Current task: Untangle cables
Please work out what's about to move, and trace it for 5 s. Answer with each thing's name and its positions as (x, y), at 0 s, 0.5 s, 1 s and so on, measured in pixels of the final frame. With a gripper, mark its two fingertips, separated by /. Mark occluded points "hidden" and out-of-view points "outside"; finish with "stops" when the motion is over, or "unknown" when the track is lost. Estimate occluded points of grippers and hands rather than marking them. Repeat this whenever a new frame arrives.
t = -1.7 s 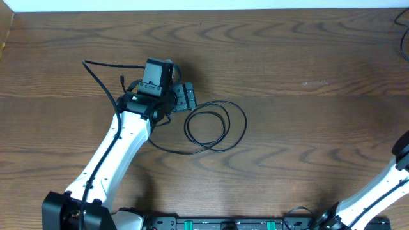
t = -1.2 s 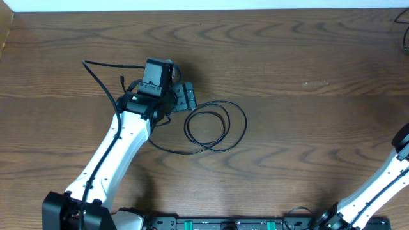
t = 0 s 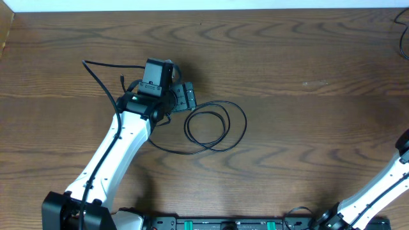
thin black cable: (199, 124) (199, 124) (199, 124) (199, 124) (199, 124) (199, 124) (199, 124) (199, 124) (199, 124) (199, 125) (208, 122)
black USB cable: (403, 33) (400, 41) stops
robot's left gripper: (165, 99)/(193, 94) (165, 99)/(193, 94) (165, 99)/(193, 94) (165, 99)/(193, 94) (165, 99)/(193, 94) (165, 99)/(192, 94) (165, 99)/(192, 94) (149, 100)/(176, 91) (118, 100)/(145, 86) (119, 103)/(145, 89) (119, 105)/(145, 91)
robot's right gripper: outside outside outside outside outside outside (301, 60)/(331, 65) (237, 117)/(263, 134) (222, 137)/(246, 155) (225, 137)/(234, 145) (241, 141)/(241, 141)

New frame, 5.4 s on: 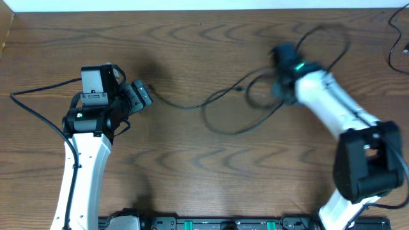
thin black cable: (236, 101) (322, 59) (323, 58) (318, 60) (318, 62) (317, 65) (311, 71) (308, 78) (312, 83) stops
robot's right gripper: (290, 91)/(290, 91) (398, 3)/(398, 3) (361, 23)/(364, 23) (338, 36)/(362, 44) (332, 44)/(361, 53) (338, 53)/(349, 57) (337, 75)/(337, 75) (316, 69)/(343, 76) (334, 44)/(370, 50) (389, 27)/outside (386, 41)/(403, 51)

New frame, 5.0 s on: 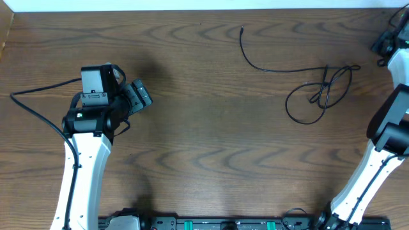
black USB cable: (399, 40) (398, 52) (397, 68) (387, 72) (393, 85) stops
robot's right gripper: (386, 41)/(403, 51) (383, 59)/(383, 59) outside outside (395, 85)/(403, 90) outside outside outside (357, 122)/(400, 127) (342, 189)/(395, 176) (341, 206)/(399, 187)

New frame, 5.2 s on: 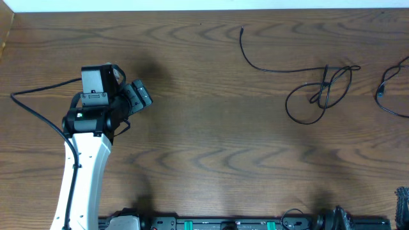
robot's left gripper: (119, 105)/(145, 91) (119, 105)/(145, 91) (119, 105)/(145, 91) (119, 105)/(145, 91) (119, 105)/(145, 91) (119, 105)/(145, 91) (119, 105)/(145, 91) (119, 105)/(145, 91) (119, 105)/(145, 91) (118, 105)/(145, 91) (101, 114)/(131, 99)
robot's right gripper: (341, 205)/(399, 187) (344, 199)/(403, 186) (344, 199)/(403, 186) (339, 161)/(389, 153) (331, 129)/(376, 123) (317, 124)/(354, 119) (321, 123)/(355, 126) (323, 125)/(355, 131) stops

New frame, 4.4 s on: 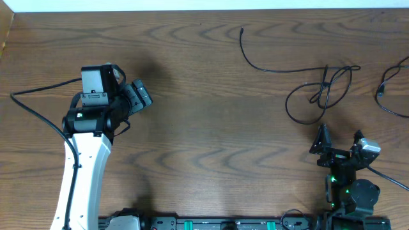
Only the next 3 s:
robot's left gripper: (119, 105)/(145, 91) (103, 107)/(132, 92) (106, 134)/(135, 123) (116, 130)/(143, 125) (122, 131)/(152, 129) stops

